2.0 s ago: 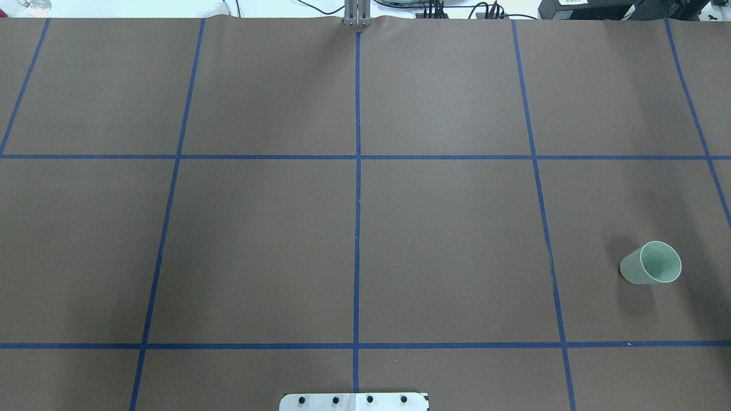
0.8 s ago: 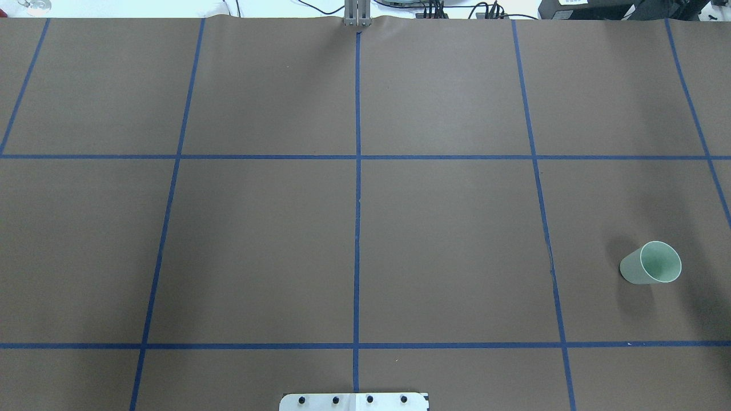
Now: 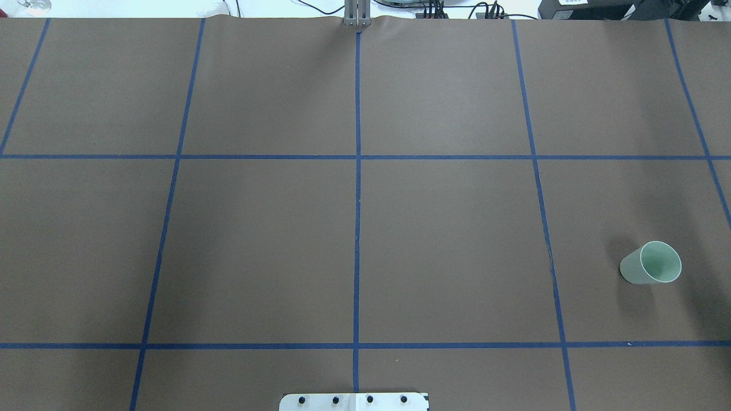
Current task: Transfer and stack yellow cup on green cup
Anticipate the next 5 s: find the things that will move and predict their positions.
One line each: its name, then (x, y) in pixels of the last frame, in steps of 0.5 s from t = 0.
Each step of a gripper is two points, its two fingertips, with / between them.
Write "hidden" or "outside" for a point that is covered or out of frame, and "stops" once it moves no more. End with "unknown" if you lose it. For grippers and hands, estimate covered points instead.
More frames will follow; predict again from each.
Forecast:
robot's right gripper: outside outside outside outside outside outside (730, 190)/outside stops

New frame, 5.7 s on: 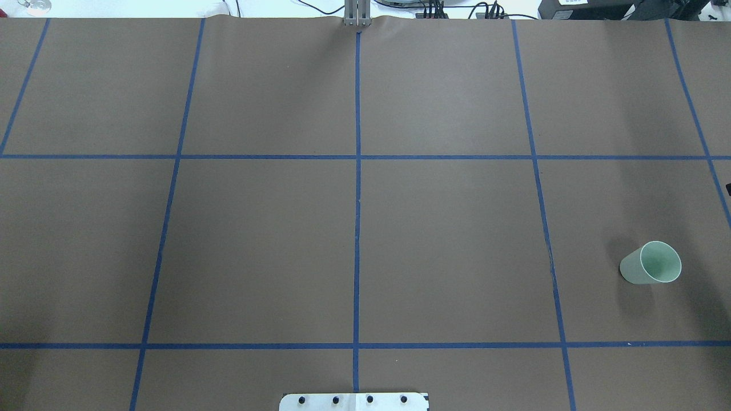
yellow cup: hidden hidden hidden hidden hidden (40, 99) (134, 87) (258, 96) (327, 140) (360, 175) (369, 193)
robot's left gripper: outside outside outside outside outside outside (136, 95)/(166, 90) (258, 106)/(286, 113) (322, 141)/(347, 156) (353, 170)/(368, 199) (363, 190)/(377, 220)
robot's right gripper: (729, 191)/outside (725, 187)/outside (719, 182)/outside (716, 182)/outside (709, 179)/outside (703, 167)/outside (691, 144)/(726, 144) (662, 117)/(696, 115) (562, 104)/(601, 109) (474, 133)/(516, 141) (420, 166)/(465, 175)

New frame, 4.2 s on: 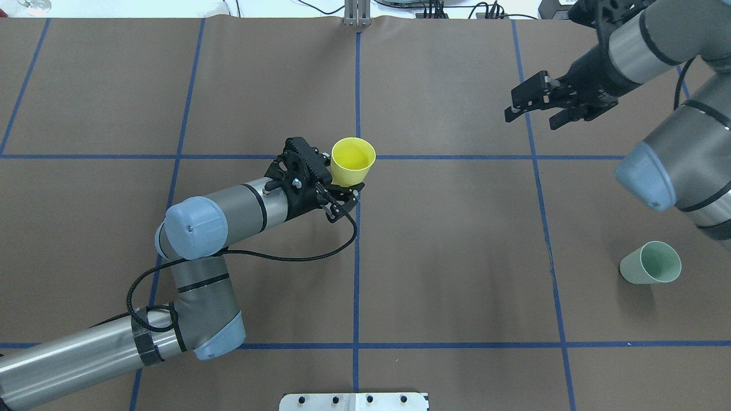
yellow cup: (352, 162) (366, 186) (371, 200) (379, 212) (384, 216) (387, 218) (388, 219) (392, 215) (448, 187) (550, 173) (630, 197)
robot's left gripper: (340, 159)/(361, 183) (360, 181)/(375, 211) (364, 194)/(378, 223) (373, 204)/(387, 234) (379, 209)/(393, 241) (383, 210)/(397, 242) (384, 210)/(398, 243) (393, 208)/(409, 243) (387, 197)/(409, 242) (388, 193)/(410, 238) (369, 165)/(393, 209)
robot's right gripper: (512, 116)/(553, 123) (445, 146)/(489, 155) (406, 182)/(451, 191) (392, 204)/(437, 210) (389, 210)/(434, 215) (385, 220)/(428, 225) (396, 226)/(410, 228) (401, 225)/(405, 225) (451, 196)/(453, 196) (565, 179)/(567, 180) (645, 207)/(647, 208)

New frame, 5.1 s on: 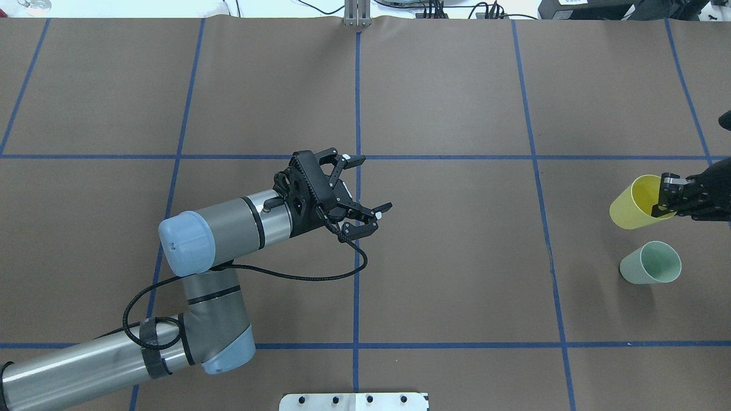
yellow cup: (641, 202) (671, 223) (678, 233) (680, 241) (682, 248) (680, 252) (678, 251) (665, 258) (659, 261) stops
robot's left gripper: (366, 161)/(390, 205) (362, 156)/(386, 198) (362, 157)/(386, 199) (362, 158)/(387, 200) (362, 157)/(387, 200) (362, 158)/(387, 200) (362, 157)/(387, 200) (362, 158)/(387, 200) (352, 149)/(379, 189) (282, 112)/(313, 144) (163, 93)/(199, 116)
robot's right gripper: (653, 212)/(655, 213) (687, 232)/(689, 233) (693, 242)/(695, 243) (693, 250)/(695, 251) (694, 257)/(696, 258) (694, 261)/(697, 262) (691, 260)/(694, 261) (688, 261)/(693, 263) (669, 250)/(715, 266) (658, 230)/(707, 247) (654, 209)/(701, 227)

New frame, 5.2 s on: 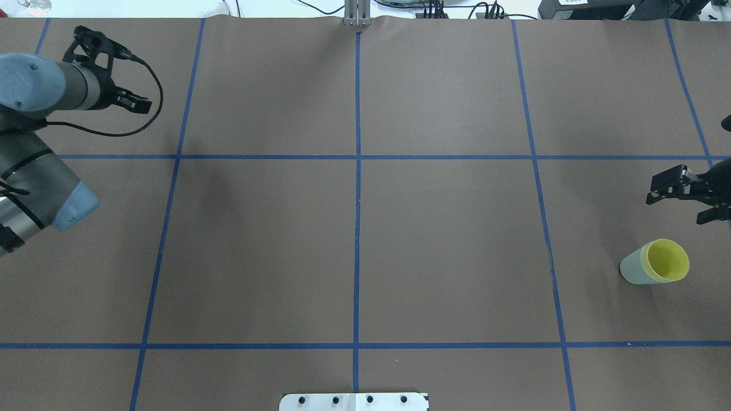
robot's left gripper: (102, 85)/(143, 104) outside/(10, 75) outside outside outside outside outside outside outside stops
robot's right gripper: (649, 200)/(696, 218) (651, 171)/(697, 186) (694, 150)/outside outside outside outside outside outside outside (730, 168)/outside (729, 168)/outside

